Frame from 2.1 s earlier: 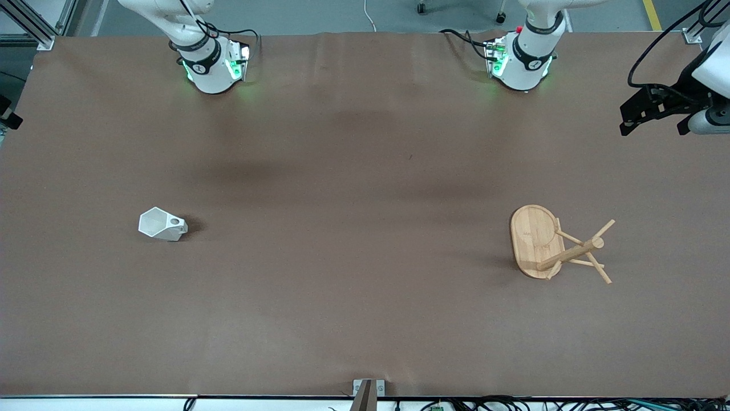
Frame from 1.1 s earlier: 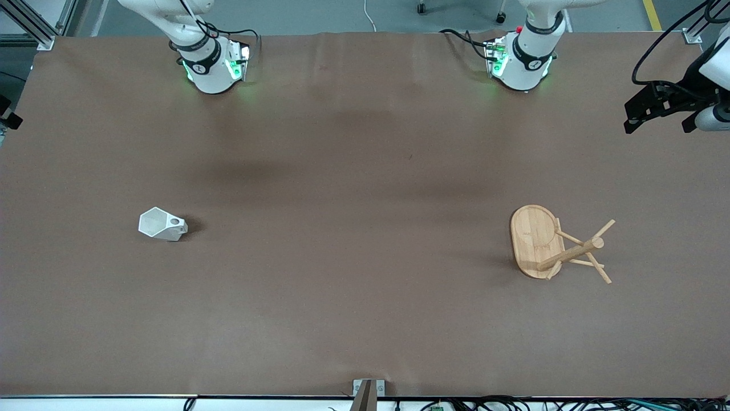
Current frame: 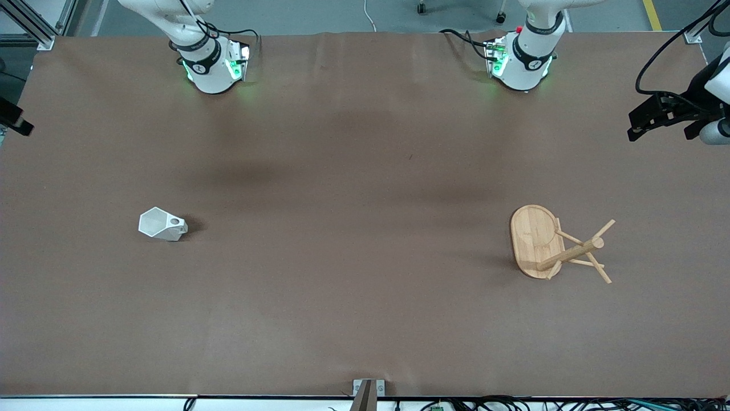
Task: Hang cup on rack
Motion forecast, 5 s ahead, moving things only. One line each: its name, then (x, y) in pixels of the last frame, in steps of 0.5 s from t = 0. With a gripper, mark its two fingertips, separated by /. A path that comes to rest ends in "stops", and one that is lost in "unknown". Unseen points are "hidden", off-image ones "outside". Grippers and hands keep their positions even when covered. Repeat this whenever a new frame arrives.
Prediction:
white faceted cup: (162, 224) (162, 224) (162, 224) (162, 224) (160, 223) (155, 221) (168, 212) (226, 188) (284, 164) (311, 146) (310, 133)
robot's left gripper: (632, 137)/(685, 135) (623, 142)/(674, 141) (618, 145)/(670, 144) (615, 145)/(667, 145) (571, 145)/(621, 150) (509, 134)/(554, 147) (451, 122)/(492, 142) (389, 107)/(422, 134) (343, 109)/(372, 139) (325, 106)/(349, 139) (320, 115)/(340, 148)
robot's right gripper: outside/(28, 130) (56, 185)/(95, 188) (103, 220)/(137, 216) (125, 229)/(155, 223) (136, 231)/(154, 228) (145, 228)/(147, 228) (144, 217)/(146, 217) (218, 194)/(219, 194) (292, 167)/(293, 167) (309, 152)/(310, 151) (310, 139)/(310, 139)

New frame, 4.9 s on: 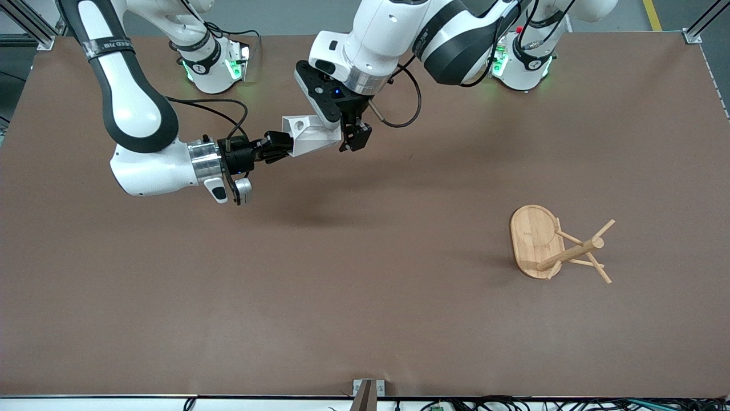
white faceted cup: (310, 134) (308, 130) (308, 130) (307, 131) (307, 132) (307, 133) (307, 135) (304, 138) (307, 145) (333, 174) (378, 196)
robot's left gripper: (321, 115)/(341, 149) (314, 107)/(333, 141) (316, 115)/(330, 141) (316, 115)/(330, 141) (317, 115)/(330, 141) (318, 116)/(331, 142) (318, 117)/(332, 143) (317, 119)/(331, 145) (316, 126)/(331, 153) (344, 159)/(363, 184) (374, 182)/(400, 200)
robot's right gripper: (309, 141)/(309, 140) (310, 136)/(311, 136) (310, 136)/(310, 135) (309, 137)/(310, 133) (263, 162)/(274, 148) (174, 186)/(200, 185) (67, 198)/(108, 204) outside/(35, 153) outside/(33, 138) outside/(36, 141) outside/(36, 145)

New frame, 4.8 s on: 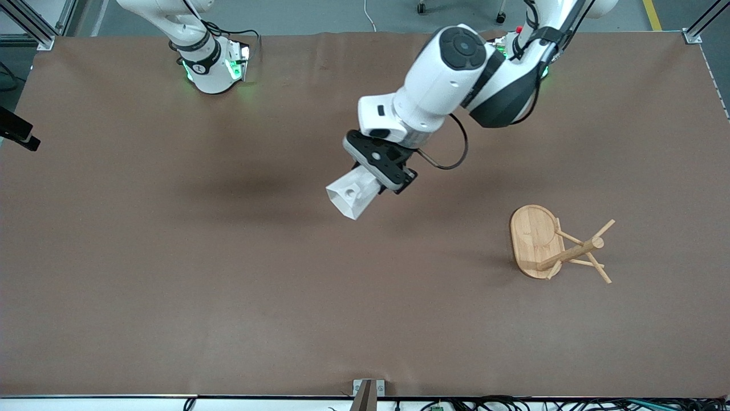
white faceted cup: (354, 192) (416, 204) (476, 213) (508, 212) (520, 216) (532, 222) (542, 227) (550, 231) (557, 250) (561, 258) (559, 251)
robot's left gripper: (355, 170)/(378, 191) (412, 196)/(440, 210) (469, 194)/(496, 204) (498, 193)/(525, 200) (509, 198)/(536, 205) (520, 203)/(547, 211) (530, 210)/(557, 217) (538, 212)/(564, 219) (536, 215)/(566, 223) (542, 202)/(579, 210) (582, 158)/(629, 165)

